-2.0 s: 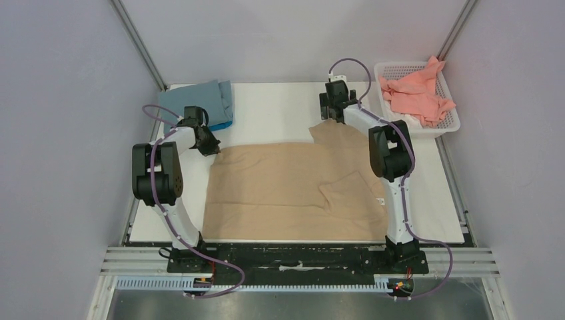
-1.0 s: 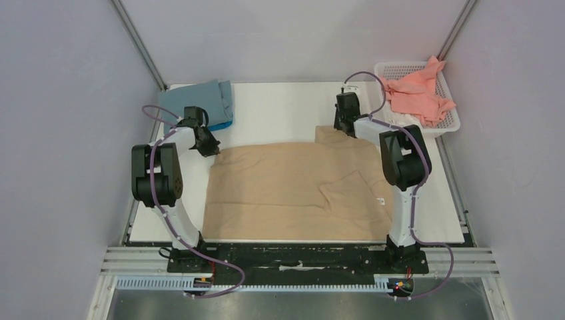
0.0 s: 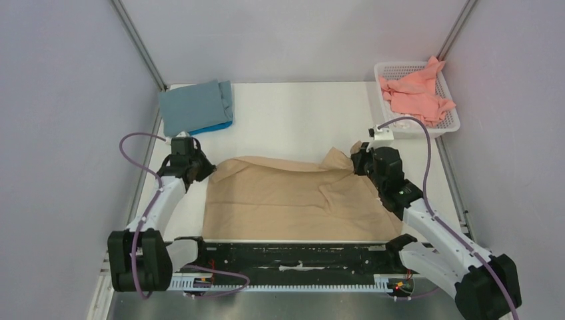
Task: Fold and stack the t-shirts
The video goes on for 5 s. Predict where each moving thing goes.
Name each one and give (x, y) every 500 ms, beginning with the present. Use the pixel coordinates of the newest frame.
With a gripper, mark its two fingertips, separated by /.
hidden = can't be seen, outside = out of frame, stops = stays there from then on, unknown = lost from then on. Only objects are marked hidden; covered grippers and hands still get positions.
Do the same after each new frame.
tan t-shirt: (300, 200) (300, 206) (299, 207) (299, 207) (300, 206) (299, 203) (296, 186) (296, 170) (298, 164) stops
robot's left gripper: (214, 168)/(214, 168) (210, 177)/(210, 177) (210, 187)/(210, 187) (199, 202)/(210, 188) (213, 181)/(225, 167) (238, 195)/(253, 184) (244, 195)/(261, 186) (273, 200)/(289, 191) (288, 202)/(305, 194) (272, 201)/(293, 198) (252, 227)/(271, 227)
robot's right gripper: (353, 155)/(354, 154) (358, 174)/(359, 174) (356, 189)/(357, 189) (349, 216)/(361, 215) (344, 203)/(366, 196) (338, 206)/(360, 208) (328, 164)/(351, 168) (297, 116)/(316, 114) (289, 101)/(306, 99) (313, 102)/(336, 100) (324, 193)/(345, 190)

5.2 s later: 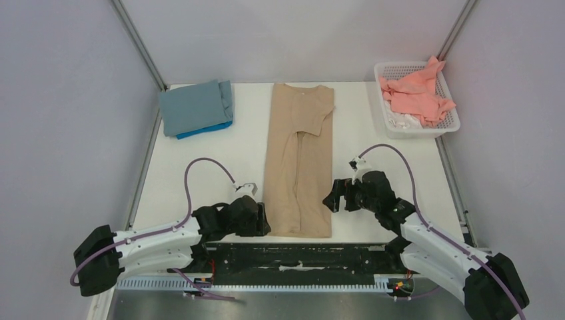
tan t-shirt: (299, 163) (299, 163) (299, 163) (299, 166) (298, 165) (298, 150) (299, 142) stops
robot's left gripper: (255, 228)/(270, 229) (269, 228)/(269, 228) (270, 229)/(270, 229) (272, 232)/(272, 232) (274, 228)/(274, 228) (273, 188)/(273, 188) (275, 155)/(275, 155) (275, 143)/(275, 143) (269, 146)/(276, 144) (249, 142)/(267, 135) (246, 184)/(263, 177)
robot's right gripper: (323, 201)/(343, 197) (325, 225)/(343, 219) (323, 233)/(333, 231) (329, 237)/(329, 237) (325, 226)/(325, 226) (321, 186)/(321, 186) (330, 161)/(330, 161) (327, 151)/(327, 151) (321, 147)/(328, 147) (321, 147)/(343, 142) (319, 177)/(338, 172)

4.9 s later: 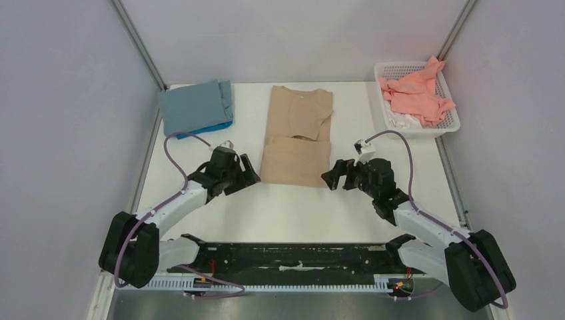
tan t-shirt: (298, 138) (298, 138) (299, 137) (299, 136) (299, 142) (297, 157) (291, 174) (291, 165) (288, 162) stops
robot's left gripper: (242, 186)/(259, 178) (258, 181)/(268, 176) (268, 176)/(268, 176) (268, 176)/(268, 176) (266, 176)/(266, 176) (265, 207)/(265, 207) (258, 223)/(258, 223) (263, 190)/(263, 190) (256, 182)/(256, 182) (252, 169)/(252, 169) (258, 136)/(258, 136)
robot's right gripper: (322, 175)/(341, 170) (318, 184)/(337, 181) (316, 187)/(334, 185) (319, 183)/(332, 182) (322, 185)/(323, 185) (326, 211)/(326, 211) (320, 228)/(321, 228) (313, 192)/(314, 191) (312, 185)/(313, 184) (322, 174)/(323, 174) (326, 154)/(327, 154)

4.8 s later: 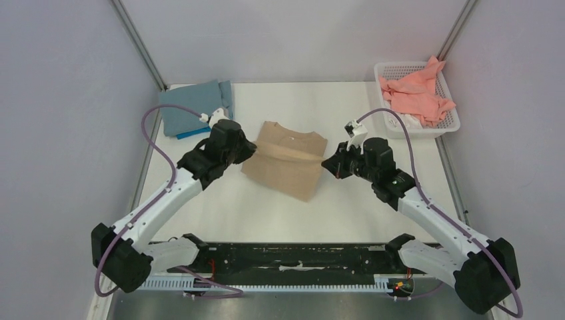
tan t-shirt: (285, 162) (285, 157) (285, 153) (285, 149) (284, 149) (284, 157) (285, 166) (283, 165) stops
robot's left gripper: (253, 146)/(253, 146) (264, 127)/(264, 127) (268, 122)/(268, 122) (257, 120)/(272, 111) (273, 127)/(287, 118) (275, 133)/(288, 123) (269, 154)/(285, 145) (267, 145)/(282, 137) (260, 136)/(277, 128) (251, 180)/(268, 174) (245, 177)/(262, 171)
robot's right gripper: (323, 162)/(324, 162) (327, 148)/(327, 148) (324, 136)/(324, 136) (316, 130)/(334, 130) (289, 169)/(300, 163) (295, 178)/(306, 170) (301, 189)/(313, 178) (304, 187)/(317, 175) (306, 185)/(319, 173) (307, 190)/(321, 178) (310, 188)/(324, 176)

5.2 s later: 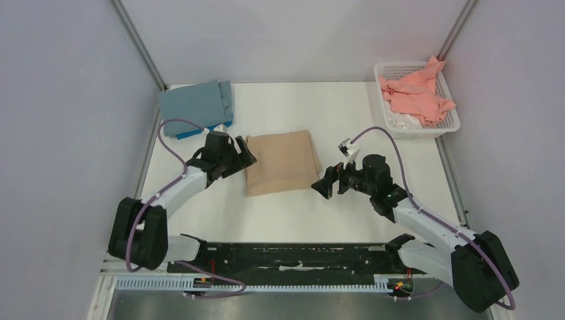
tan t-shirt: (282, 163) (284, 162) (293, 159) (280, 144) (247, 115) (225, 95) (218, 87) (211, 90) (203, 98) (197, 103) (193, 103)
robot's left gripper: (238, 168)/(255, 160) (252, 164)/(261, 159) (269, 158)/(269, 158) (254, 127)/(254, 127) (225, 93)/(225, 93) (209, 69)/(209, 69) (205, 60)/(205, 60) (189, 65)/(189, 65) (166, 89)/(179, 87) (182, 95)/(199, 86) (239, 157)/(258, 155)
robot's right gripper: (312, 185)/(328, 173) (315, 184)/(333, 173) (318, 182)/(337, 173) (336, 176)/(359, 172) (343, 173)/(367, 172) (345, 176)/(369, 175) (345, 176)/(370, 175) (346, 176)/(370, 175) stops

